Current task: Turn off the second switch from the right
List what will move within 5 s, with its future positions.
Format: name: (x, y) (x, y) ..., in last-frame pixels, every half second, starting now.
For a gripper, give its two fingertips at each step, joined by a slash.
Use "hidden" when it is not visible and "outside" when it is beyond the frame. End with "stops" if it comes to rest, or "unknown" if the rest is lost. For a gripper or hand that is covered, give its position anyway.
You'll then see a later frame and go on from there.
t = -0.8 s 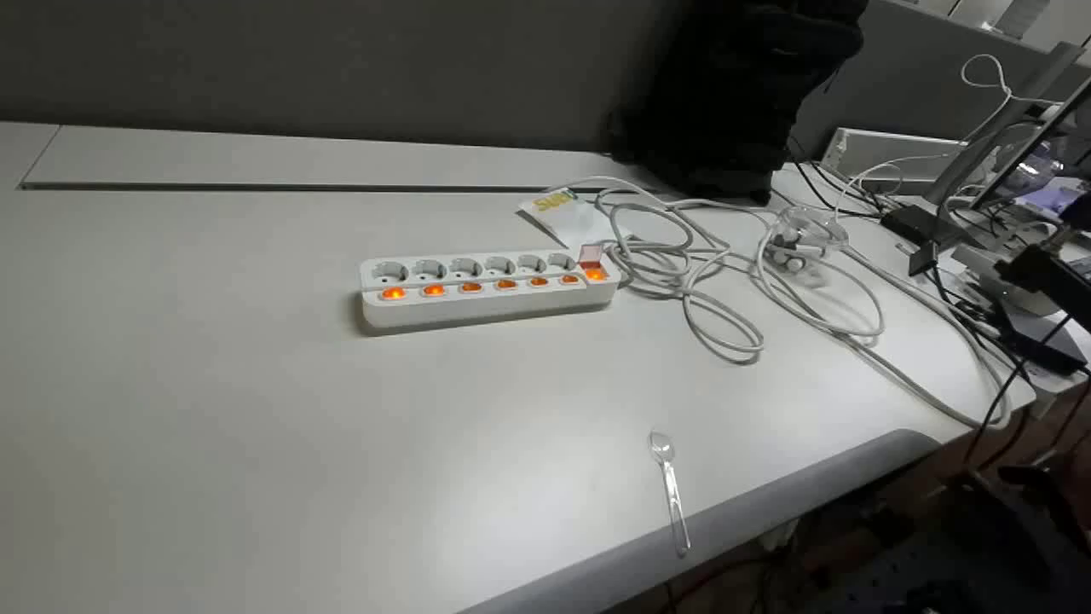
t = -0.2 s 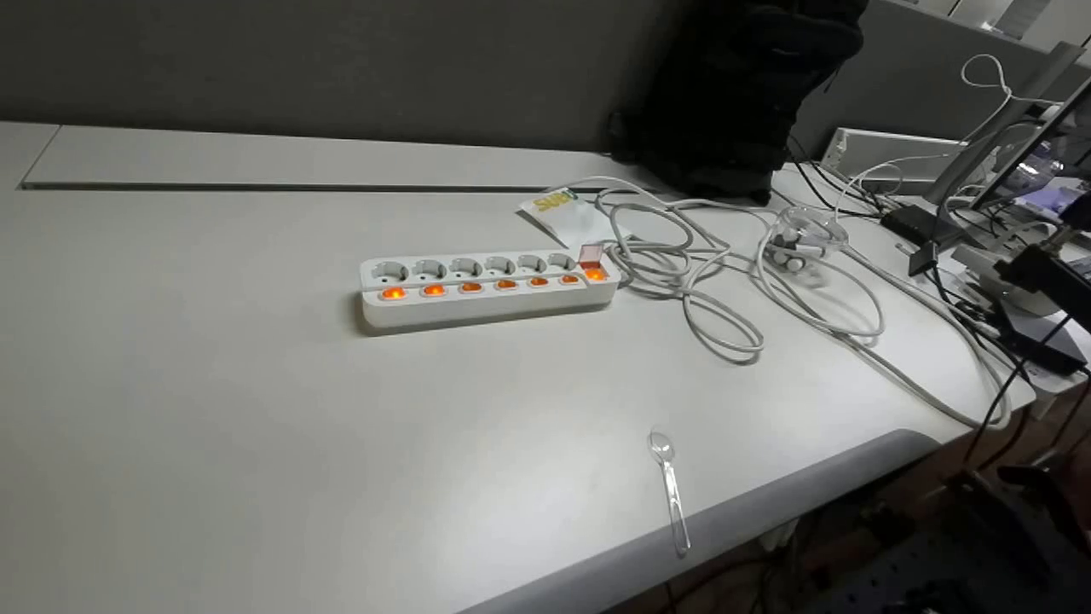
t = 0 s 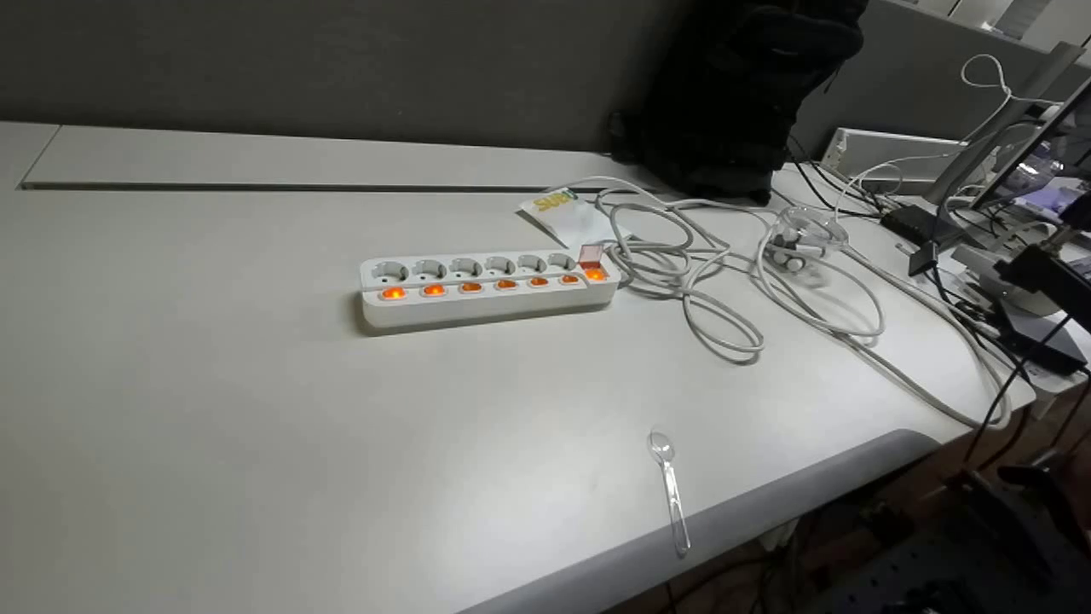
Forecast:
gripper: outside outside outside (566, 116)/(523, 123) (538, 194)/(537, 194) (530, 205)/(529, 205) (526, 202)/(525, 202) (501, 213)/(500, 213) (483, 255)/(483, 255) (468, 277)/(468, 277) (457, 288)/(457, 288)

